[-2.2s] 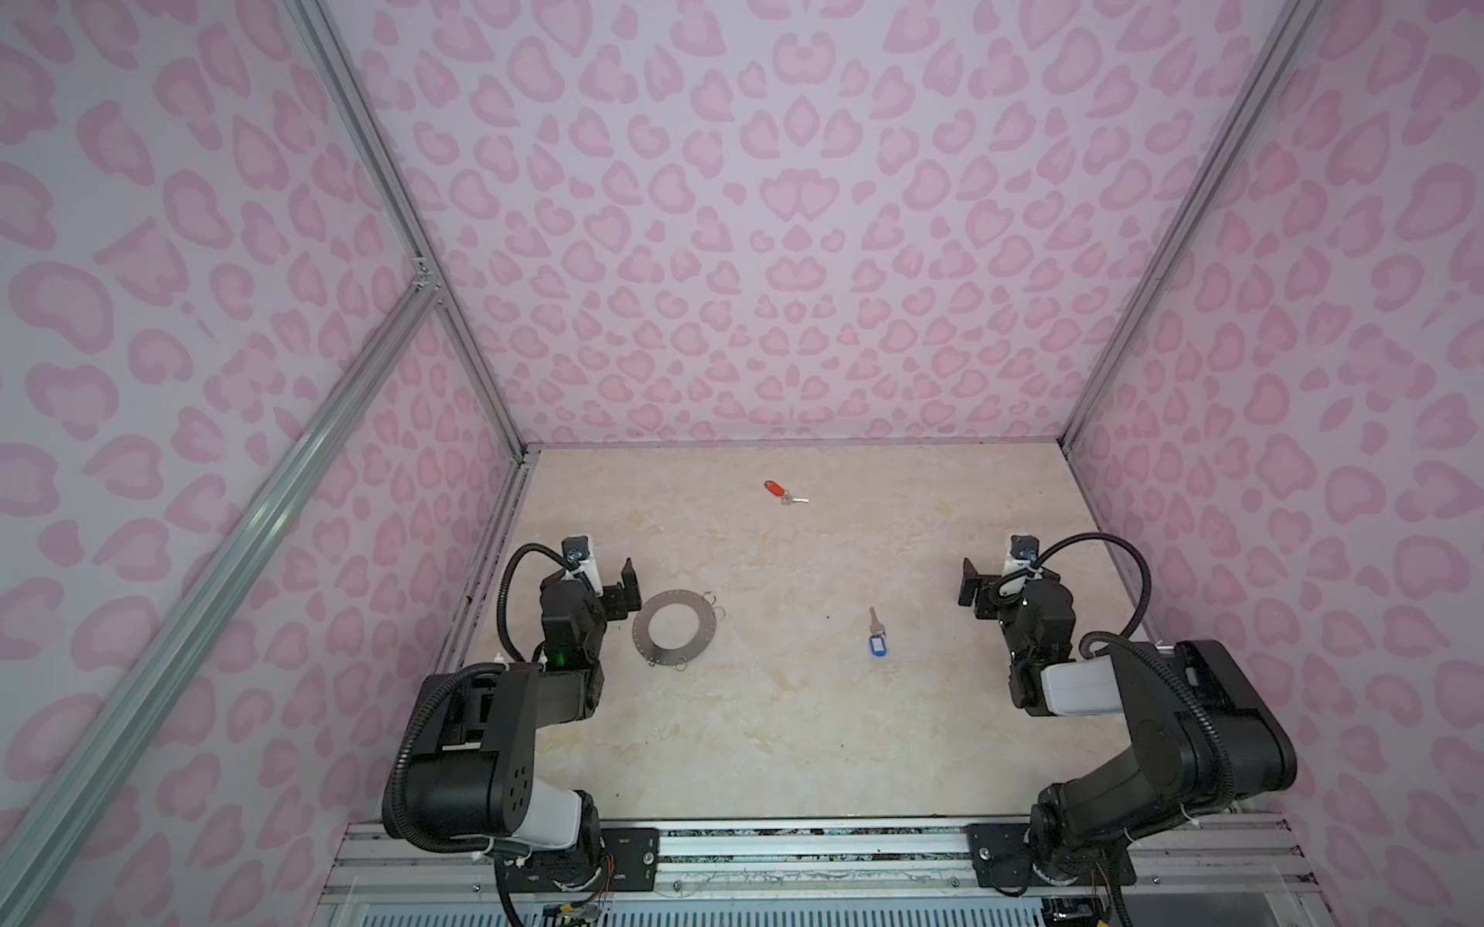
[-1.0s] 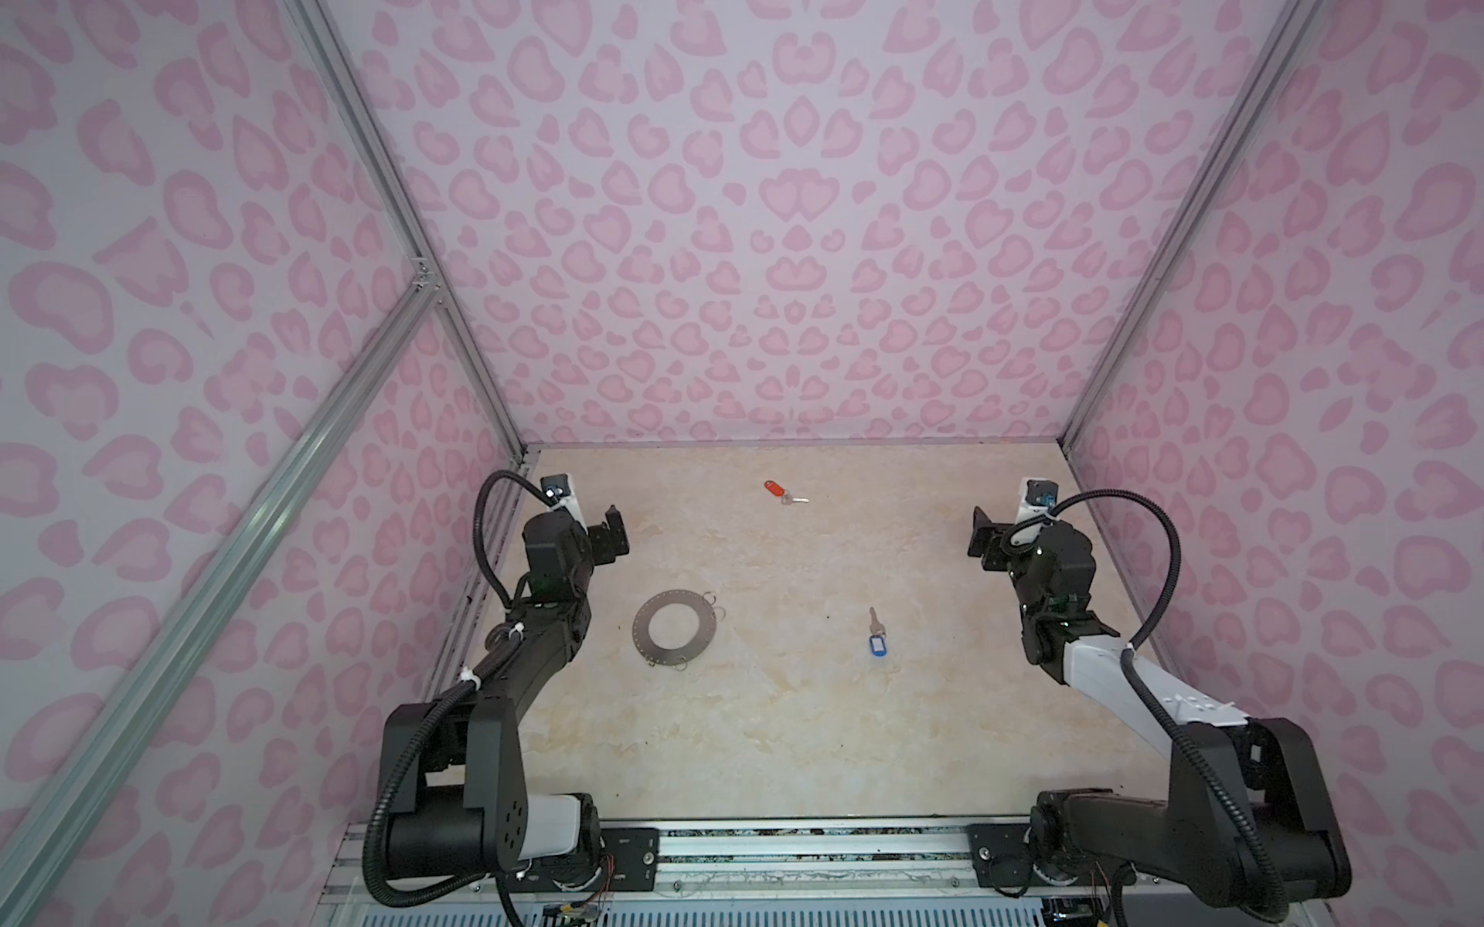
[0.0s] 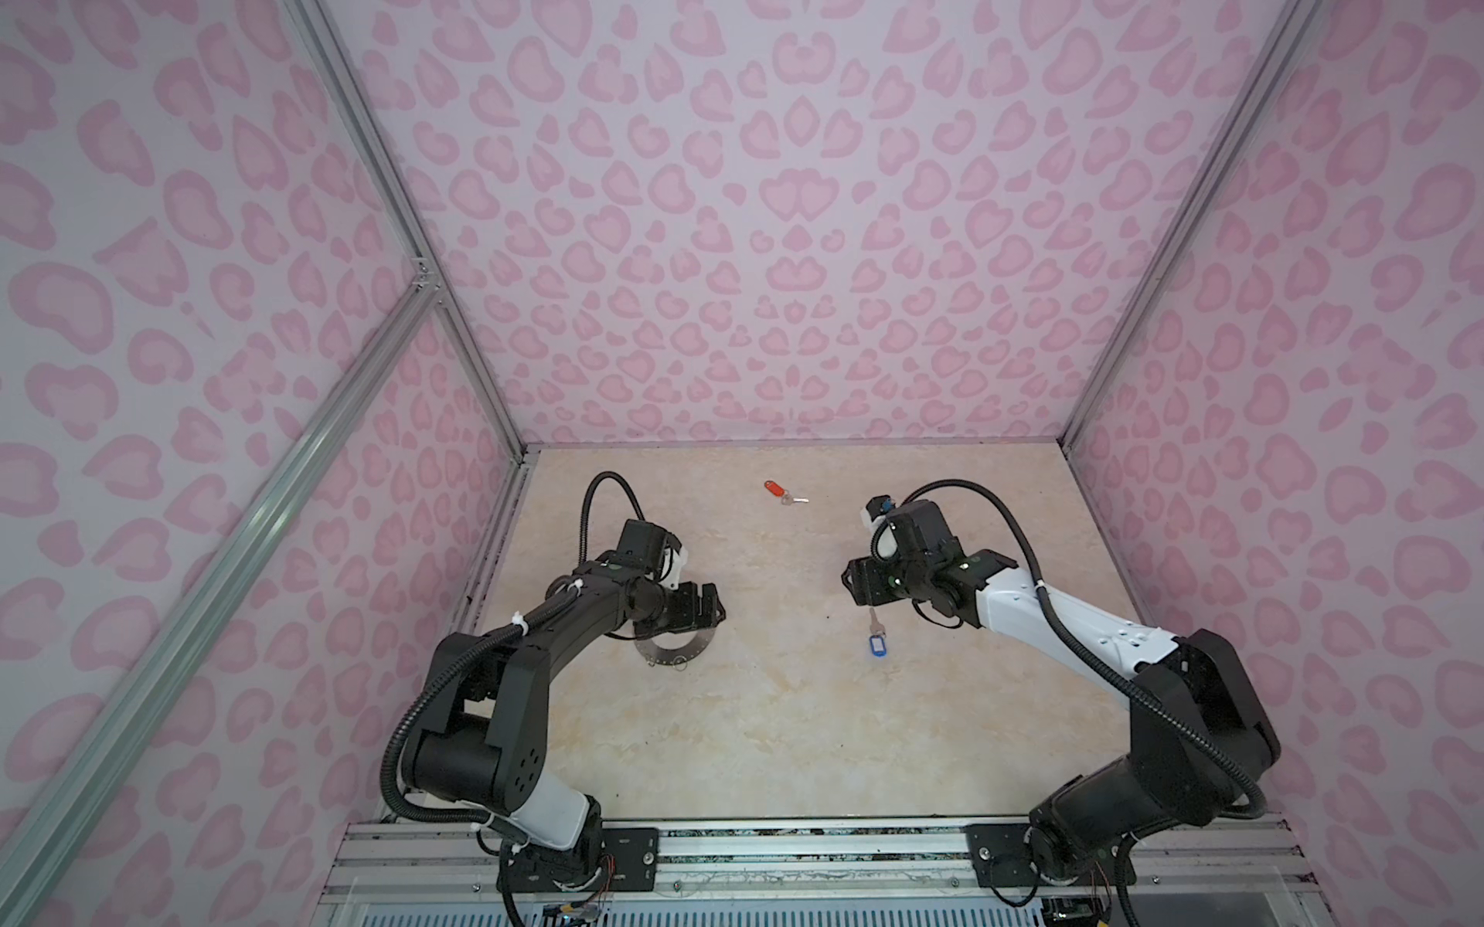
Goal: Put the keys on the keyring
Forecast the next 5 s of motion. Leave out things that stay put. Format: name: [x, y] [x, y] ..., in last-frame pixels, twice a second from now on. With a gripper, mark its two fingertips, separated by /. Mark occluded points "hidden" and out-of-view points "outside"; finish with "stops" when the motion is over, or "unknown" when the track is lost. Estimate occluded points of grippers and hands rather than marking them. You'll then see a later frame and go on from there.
grey metal keyring disc: [675, 626] [676, 627] [692, 631] [700, 633] [700, 633] [700, 633] [700, 633] [700, 633] [698, 633] [744, 609] [754, 591]
robot's left gripper: [675, 624]/[723, 616] [699, 630]/[743, 625] [733, 631]/[773, 630] [716, 582]/[756, 581] [652, 582]/[688, 567] [636, 574]/[672, 557] [642, 576]/[676, 561] [644, 576]/[676, 561] [643, 576]/[676, 561] [638, 547]/[671, 542] [674, 541]/[699, 554]
robot's right gripper: [845, 578]/[880, 570] [850, 583]/[884, 575] [857, 580]/[892, 572] [836, 577]/[861, 568] [760, 592]/[776, 581] [741, 607]/[751, 599] [743, 610]/[750, 604] [739, 612]/[745, 607] [738, 613]/[738, 613] [750, 590]/[750, 590] [778, 567]/[778, 566]

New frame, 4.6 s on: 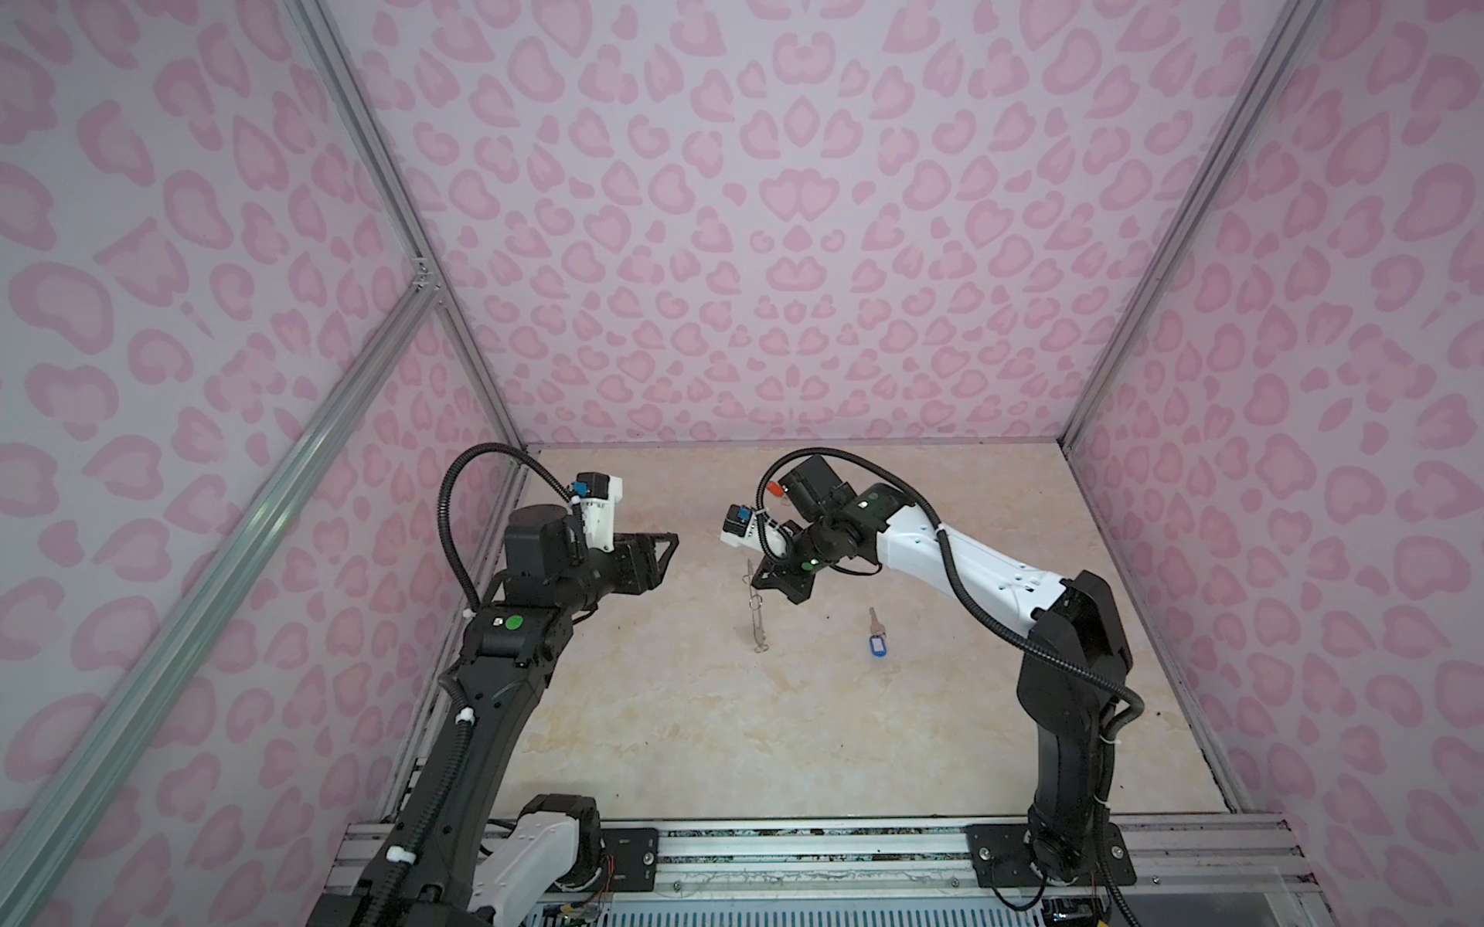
grey metal keyring disc: [756, 603] [754, 589] [766, 593] [768, 603] stops
robot's left gripper: [641, 538]/[675, 539] [684, 544]/[707, 559] [741, 556]/[751, 578] [764, 567]/[770, 584] [770, 566]/[775, 580] [775, 575]/[775, 575] [774, 575]/[775, 575] [776, 578]/[776, 579] stops
robot's right gripper: [755, 584]/[755, 584] [785, 565]/[785, 564] [790, 568]/[789, 567] [784, 575]/[784, 575] [781, 575]/[781, 574] [783, 583]/[780, 565] [794, 576]/[793, 561] [787, 577]/[786, 567] [784, 577]/[784, 576] stops

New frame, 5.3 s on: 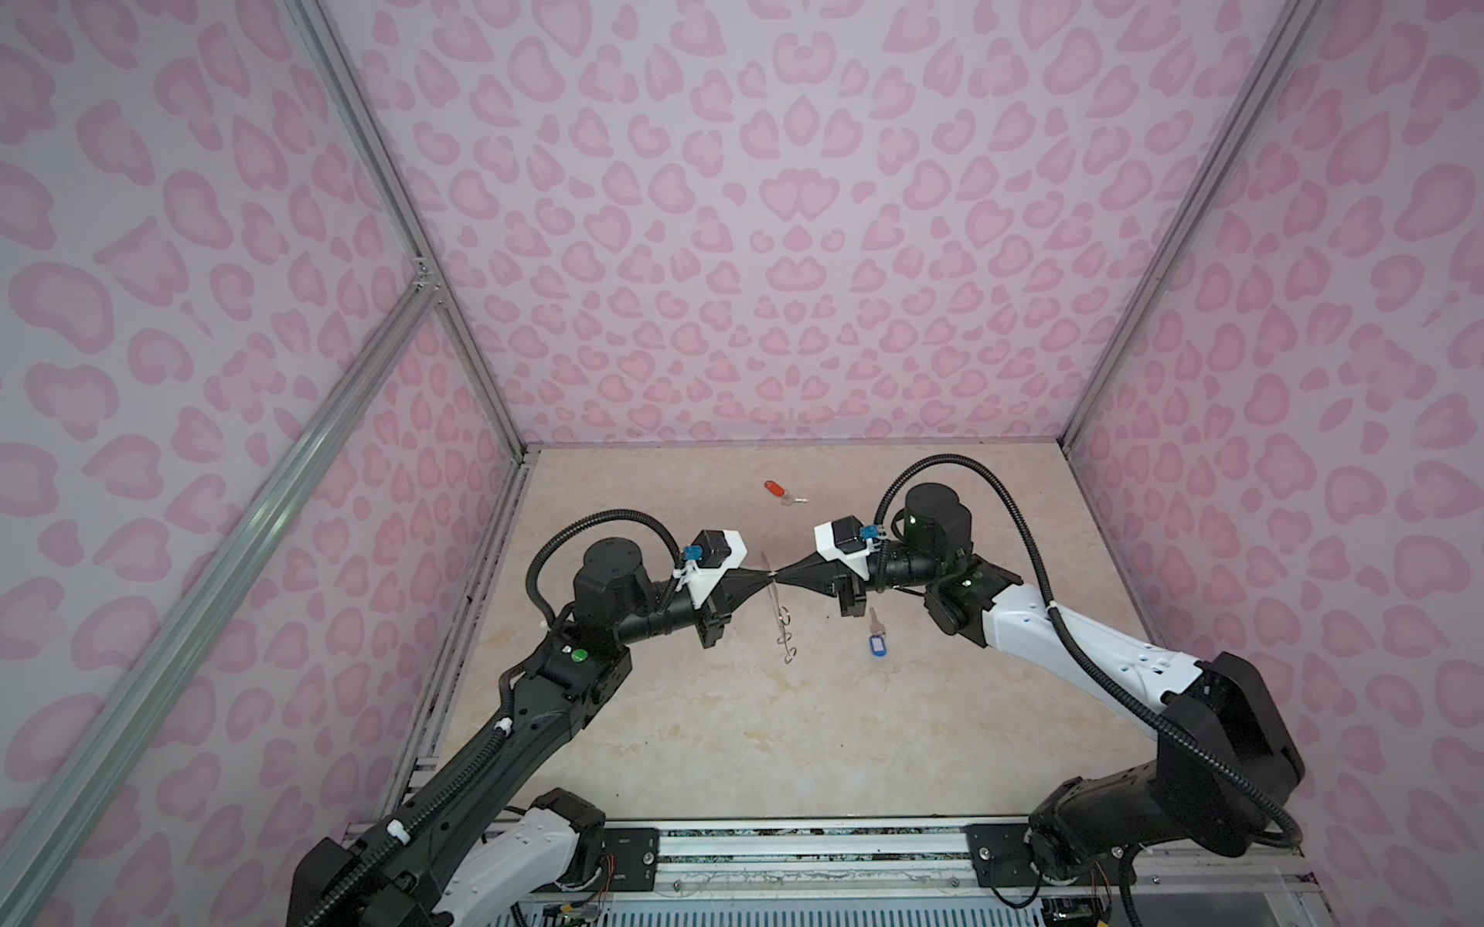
grey metal keyring disc: [777, 603] [775, 608] [790, 616] [805, 617] [792, 606] [782, 603] [779, 609] [766, 604] [739, 583] [729, 582] [727, 579]
robot's left gripper: [772, 577]/[772, 578] [783, 577]/[783, 578] [792, 587]/[792, 588] [791, 587]/[792, 588] [761, 573]/[770, 590] [775, 575]/[781, 589] [782, 580]/[782, 581] [777, 576]/[777, 577] [742, 553]/[743, 554] [723, 549]/[723, 549] [724, 552]/[725, 552]
robot's right gripper: [775, 578]/[775, 577] [801, 577]/[801, 559] [798, 589]/[798, 580] [797, 586]/[797, 586] [795, 584]/[795, 584] [788, 577]/[788, 577] [787, 580]/[787, 579] [807, 565]/[813, 543] [792, 514]/[808, 504] [778, 496]/[798, 489] [774, 491]/[793, 486]

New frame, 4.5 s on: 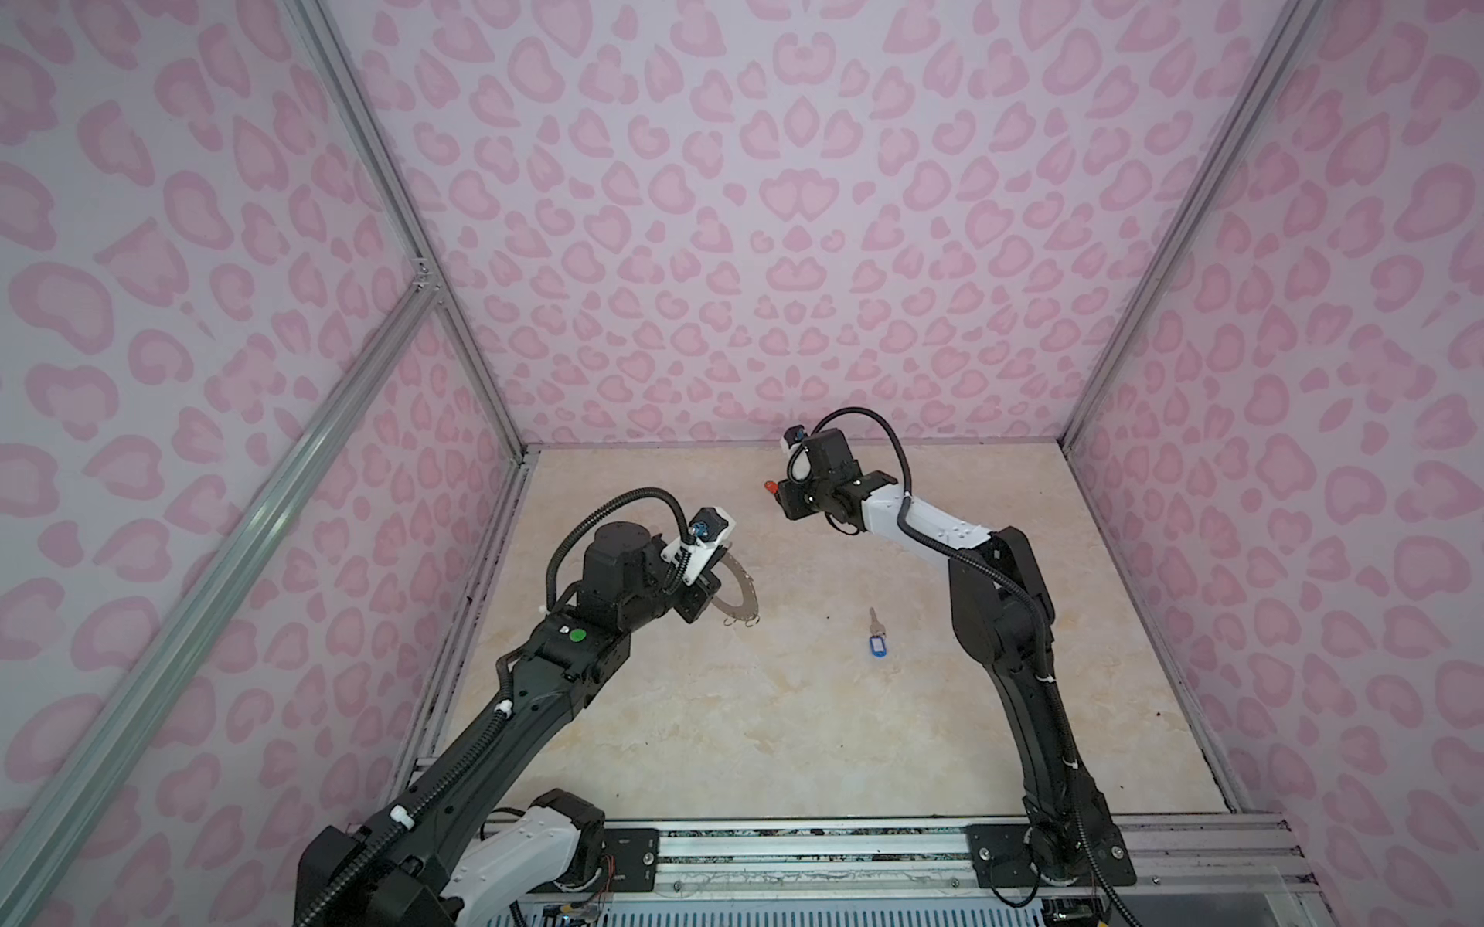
key with red tag: [784, 491] [784, 491] [784, 491] [784, 491] [781, 491] hidden [821, 586] stops
robot's right gripper: [778, 495]/[798, 488] [774, 494]/[793, 488] [774, 507]/[789, 502] [775, 497]/[793, 492] [770, 494]/[790, 492] [784, 532]/[803, 529] [810, 561]/[833, 551] [829, 585]/[846, 577] [830, 607]/[845, 606] stops

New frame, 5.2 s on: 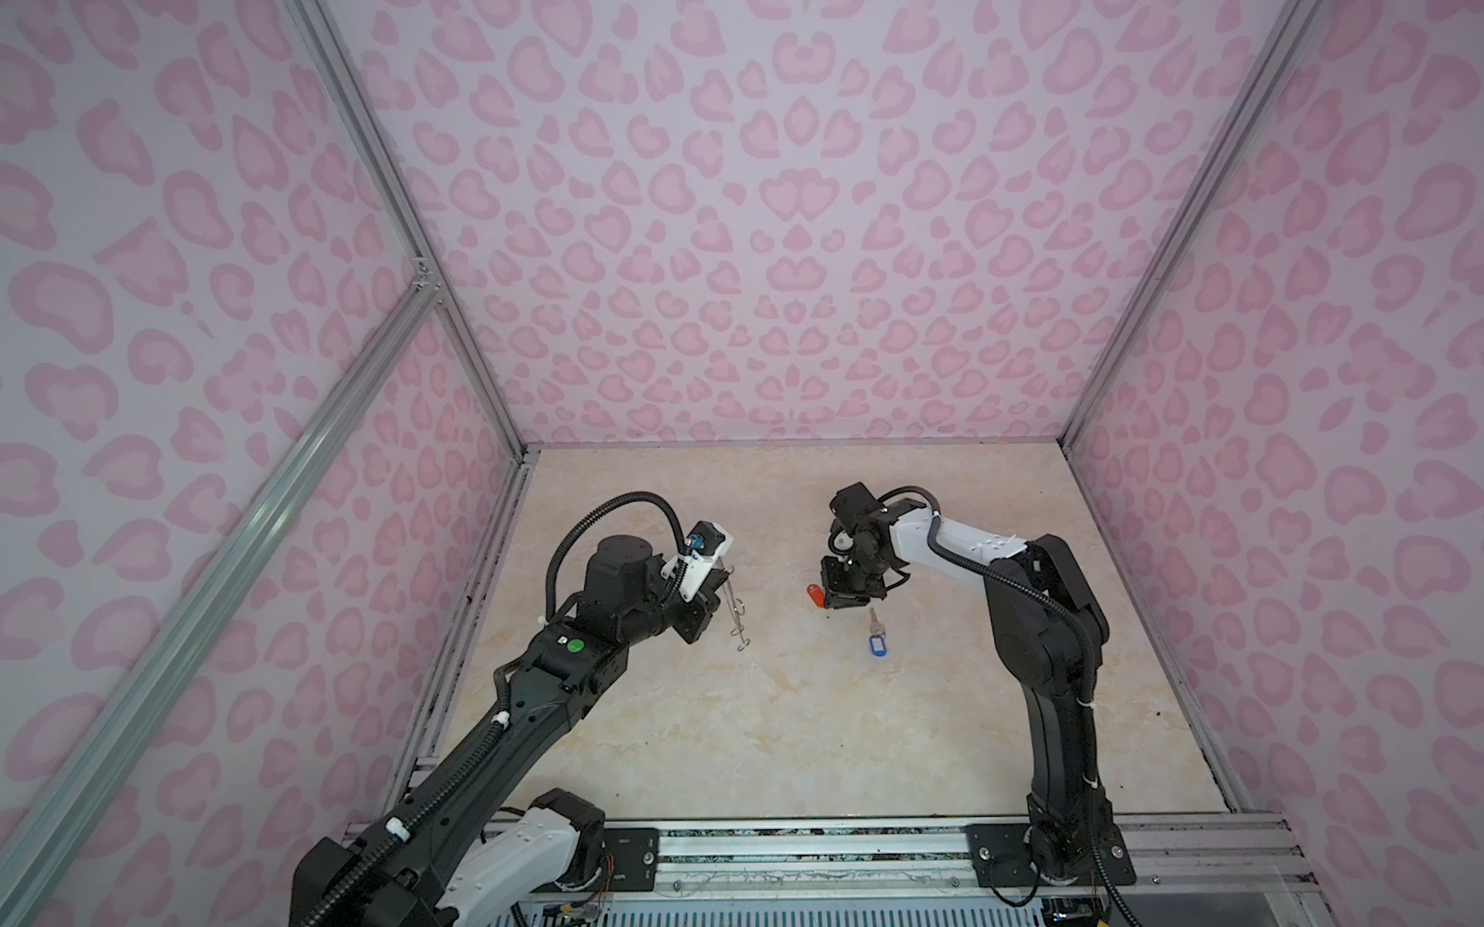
grey metal keyring disc: [733, 598] [733, 598] [733, 598] [735, 598] [745, 608] [766, 618] [782, 621] stops
key with red tag: [821, 593] [823, 601] [824, 599] [816, 592] [814, 600] [804, 606] [792, 605] stops
robot's left gripper: [725, 574]/[726, 574] [726, 574]/[726, 575] [725, 574]/[726, 575] [727, 574]/[727, 575] [735, 580]/[735, 580] [762, 593]/[763, 593] [776, 592]/[777, 593] stops
robot's right gripper: [826, 605]/[833, 605] [828, 605]/[830, 605] [822, 605]/[822, 605] [824, 589]/[824, 589] [817, 602]/[817, 602] [808, 601]/[808, 600] [794, 600]/[795, 599] [791, 597]/[792, 596] stops

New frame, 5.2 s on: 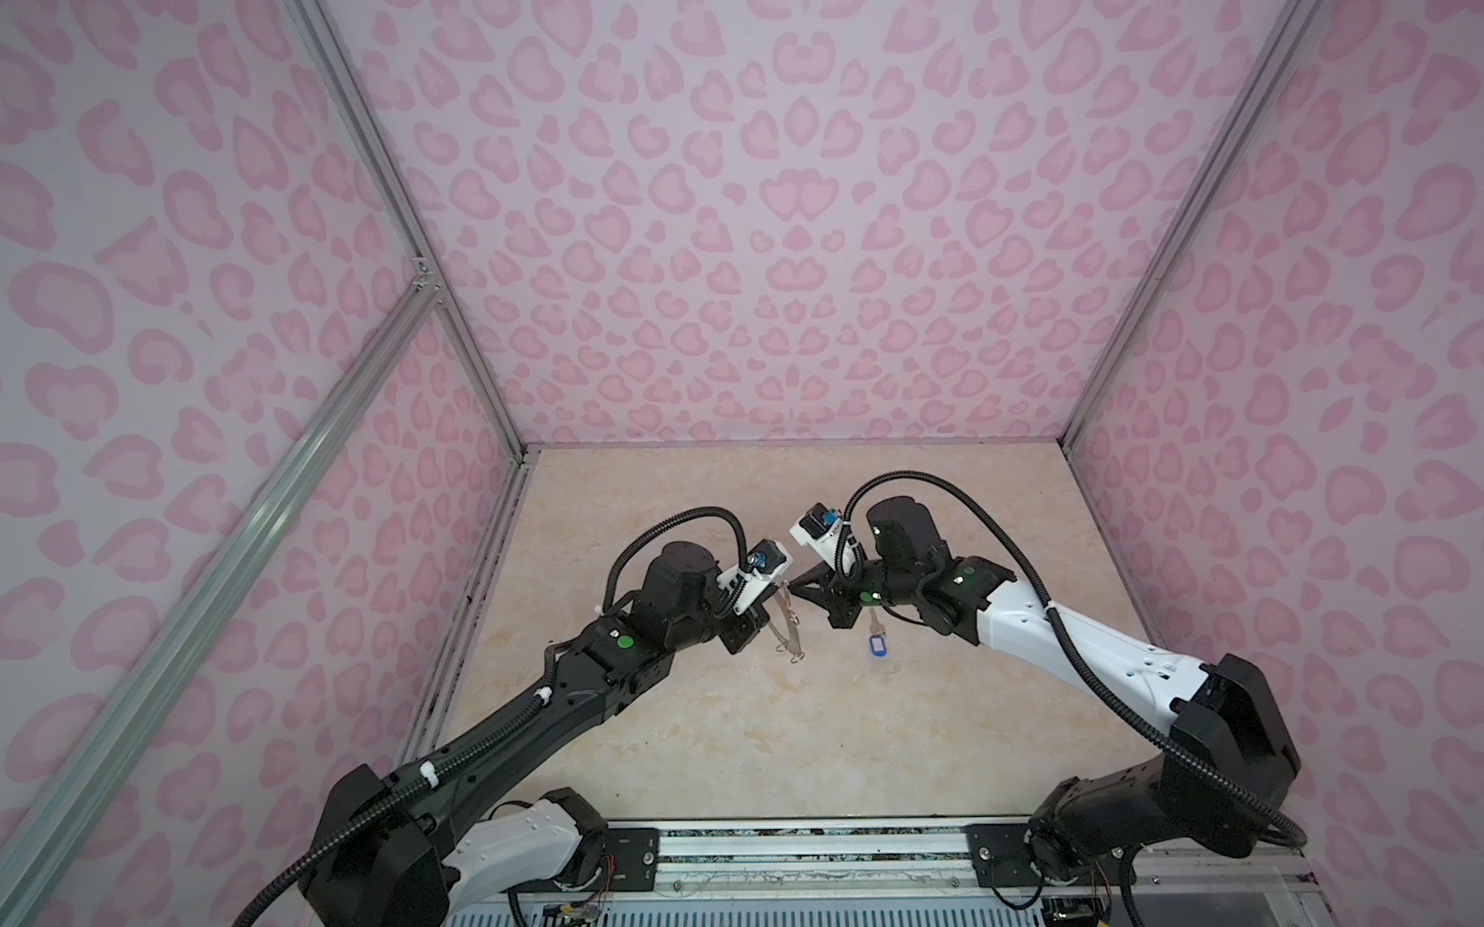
grey metal keyring disc: [781, 619] [788, 621] [802, 640] [807, 641] [812, 643] [818, 645] stops
key with red tag: [784, 603] [779, 607] [809, 628] [814, 631] [817, 633] stops
robot's left gripper: [776, 588]/[776, 589] [784, 593]/[785, 594] [803, 608]/[803, 609] [813, 615]/[813, 616] [814, 616]/[814, 616] [809, 589]/[815, 610] [815, 596]/[818, 615] [819, 603]/[820, 613] stops
robot's right gripper: [791, 587]/[791, 587] [796, 596]/[801, 588] [828, 616]/[832, 599] [820, 619]/[821, 606] [819, 617]/[820, 614] stops

